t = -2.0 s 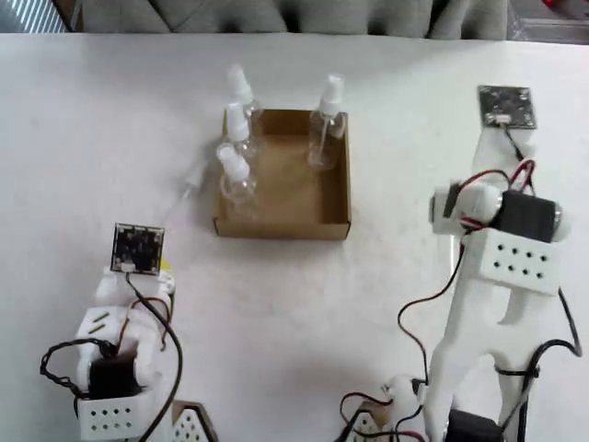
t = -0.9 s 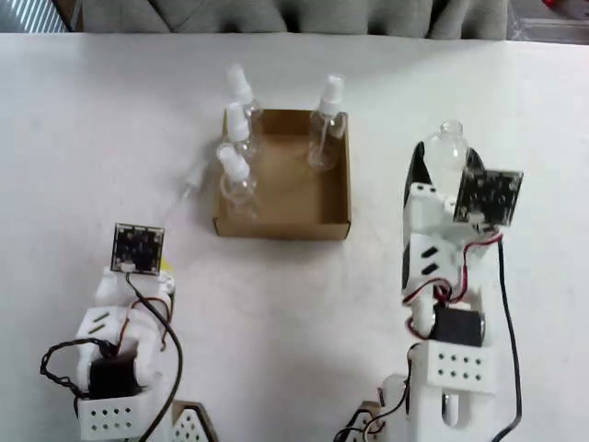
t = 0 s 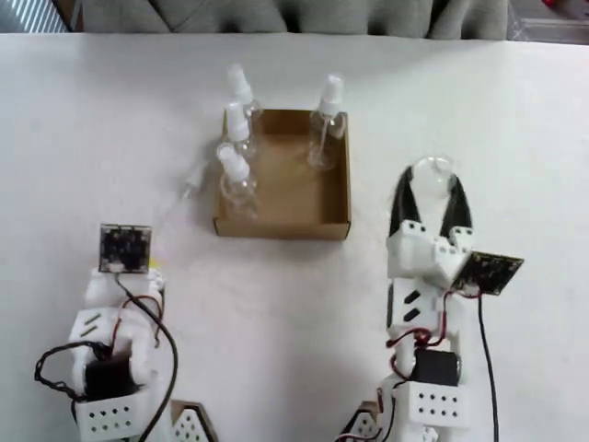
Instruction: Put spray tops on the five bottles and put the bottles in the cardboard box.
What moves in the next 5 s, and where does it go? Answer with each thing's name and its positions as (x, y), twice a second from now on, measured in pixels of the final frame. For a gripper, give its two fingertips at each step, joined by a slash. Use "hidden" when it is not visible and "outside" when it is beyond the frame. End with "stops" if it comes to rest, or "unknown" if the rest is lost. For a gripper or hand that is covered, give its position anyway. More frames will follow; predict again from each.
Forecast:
clear plastic bottle: (429, 186) (445, 196) (444, 197) (444, 198) (444, 198) (444, 198) (444, 198) (444, 198) (444, 198) (398, 191) (314, 198)
white spray top with tube: (187, 192) (187, 192) (187, 192) (187, 192) (187, 192) hidden hidden hidden hidden hidden (48, 126)
left gripper: (143, 255)/(150, 256) (109, 253)/(117, 254) (127, 197)/(144, 210) (162, 168)/(187, 187) (178, 162)/(202, 180) (188, 167)/(209, 186) (194, 172)/(211, 186) (170, 169)/(187, 179) (139, 164)/(156, 169) (112, 134)/(132, 136) (58, 124)/(90, 120)
right gripper: (410, 166)/(455, 174) (433, 177)/(477, 191) (433, 178)/(476, 192) (433, 180)/(475, 193) (433, 180)/(475, 193) (433, 180)/(475, 193) (433, 180)/(475, 193) (433, 180)/(475, 193) (433, 180)/(475, 193) (386, 171)/(429, 177) (297, 193)/(342, 176)

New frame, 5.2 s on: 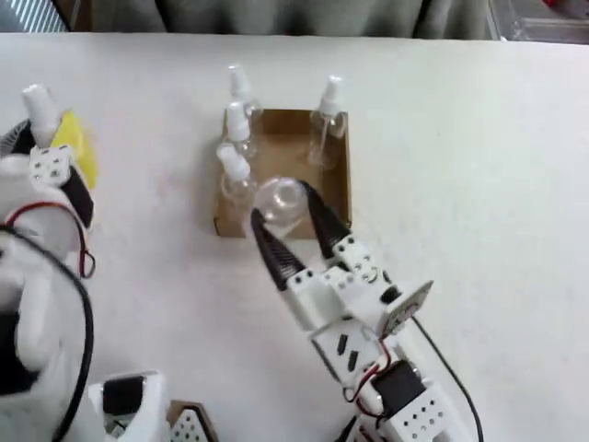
clear plastic bottle: (276, 206) (234, 243) (229, 251) (229, 251) (229, 251) (229, 251) (229, 251) (229, 251) (229, 251) (232, 249) (262, 230)
white spray top with tube: (48, 126) (83, 94) (122, 90) (154, 106) (174, 124) (197, 148) (223, 177) (225, 209) (225, 224) (231, 224) (267, 202)
left gripper: (31, 118)/(71, 110) (57, 76)/(105, 72) (96, 72)/(146, 69) (130, 83)/(178, 85) (153, 102)/(198, 106) (180, 128)/(221, 136) (209, 164)/(245, 175) (214, 199)/(248, 208) (212, 215)/(246, 224) (205, 232)/(252, 252) (199, 242)/(227, 256)
right gripper: (255, 209)/(300, 180) (208, 256)/(246, 217) (199, 270)/(234, 231) (199, 270)/(234, 231) (198, 270)/(233, 231) (198, 271)/(233, 231) (198, 271)/(233, 231) (198, 271)/(233, 231) (201, 268)/(238, 229) (206, 262)/(244, 225) (238, 234)/(280, 205)

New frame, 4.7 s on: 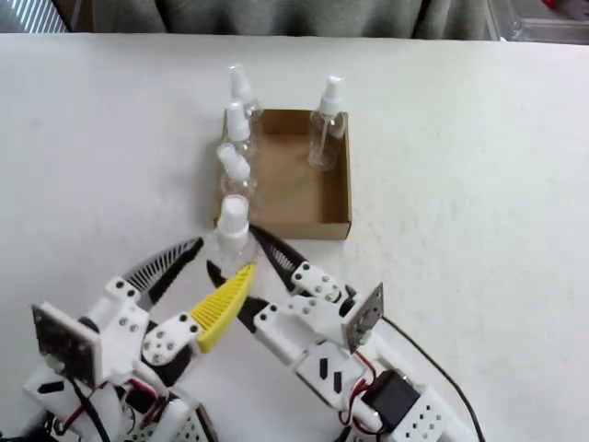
clear plastic bottle: (234, 249) (281, 217) (293, 211) (297, 211) (299, 211) (299, 211) (299, 212) (300, 210) (301, 208) stops
white spray top with tube: (234, 224) (290, 188) (309, 177) (318, 173) (322, 172) (323, 172) (323, 173) (327, 177) (331, 181) (336, 185) (335, 185)
left gripper: (202, 239)/(254, 263) (196, 245)/(210, 252) (235, 254)/(242, 264) (285, 264)/(295, 283) (303, 265)/(313, 287) (301, 259)/(310, 281) (299, 253)/(306, 276) (285, 245)/(292, 262) (269, 236)/(275, 247) (253, 227)/(258, 231) (207, 228)/(213, 231)
right gripper: (208, 260)/(247, 224) (258, 217)/(302, 193) (274, 204)/(319, 187) (281, 199)/(326, 187) (283, 197)/(329, 187) (283, 198)/(329, 188) (283, 199)/(329, 189) (286, 198)/(334, 190) (290, 197)/(339, 190) stops

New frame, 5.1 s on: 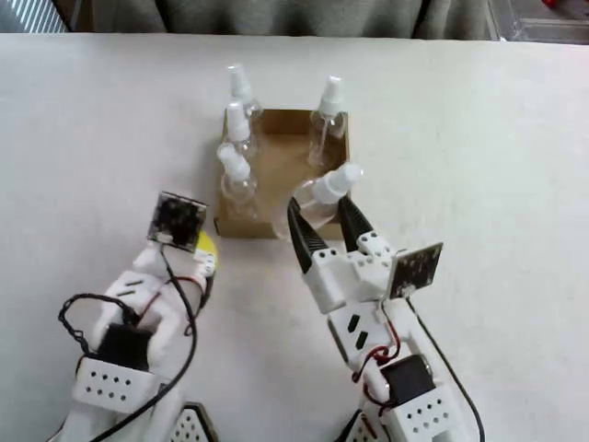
clear plastic bottle: (305, 207) (317, 190) (323, 177) (327, 167) (327, 165) (326, 169) (325, 169) (325, 169) stops
white spray top with tube: (335, 185) (343, 160) (345, 145) (341, 133) (335, 130) (330, 135) (328, 135) (329, 137) (334, 140) stops
left gripper: (196, 228)/(202, 231) (140, 235)/(147, 236) (142, 234)/(149, 235) stops
right gripper: (293, 196)/(341, 192) (305, 171)/(351, 171) (308, 158)/(351, 158) (309, 147)/(350, 145) (306, 146)/(348, 144) (305, 152)/(344, 148) (305, 154)/(342, 149) (306, 156)/(343, 150) (309, 158)/(348, 152) stops

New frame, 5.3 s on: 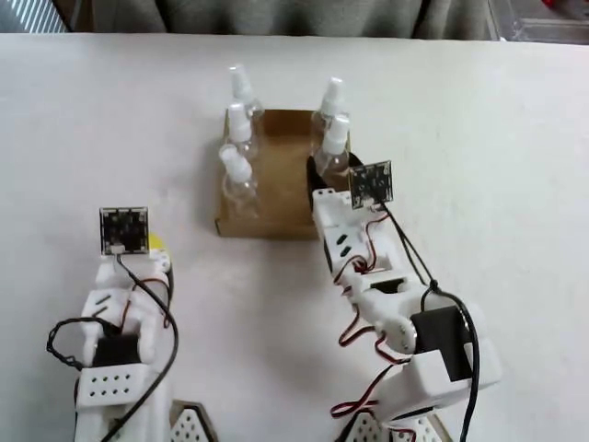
right gripper: (310, 156)/(349, 152) (310, 161)/(358, 156) (310, 165)/(367, 160) (310, 170)/(375, 163) (309, 170)/(375, 162) (347, 175)/(394, 168) (377, 188)/(409, 184) (395, 206)/(418, 205) (408, 223)/(423, 225) (398, 241)/(412, 243) (386, 274)/(401, 275)

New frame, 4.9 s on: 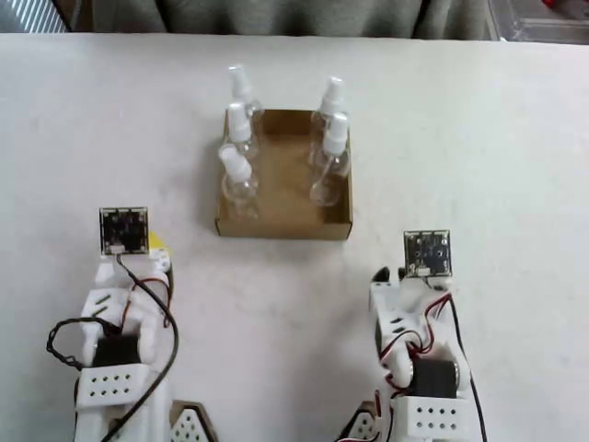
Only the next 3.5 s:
left gripper: (142, 230)/(149, 231) (142, 230)/(149, 231) (146, 234)/(154, 235) (136, 233)/(144, 234) (139, 246)/(147, 247) (150, 276)/(158, 278) (147, 290)/(154, 292) (144, 290)/(151, 292)
right gripper: (387, 267)/(401, 268) (383, 304)/(399, 304) stops

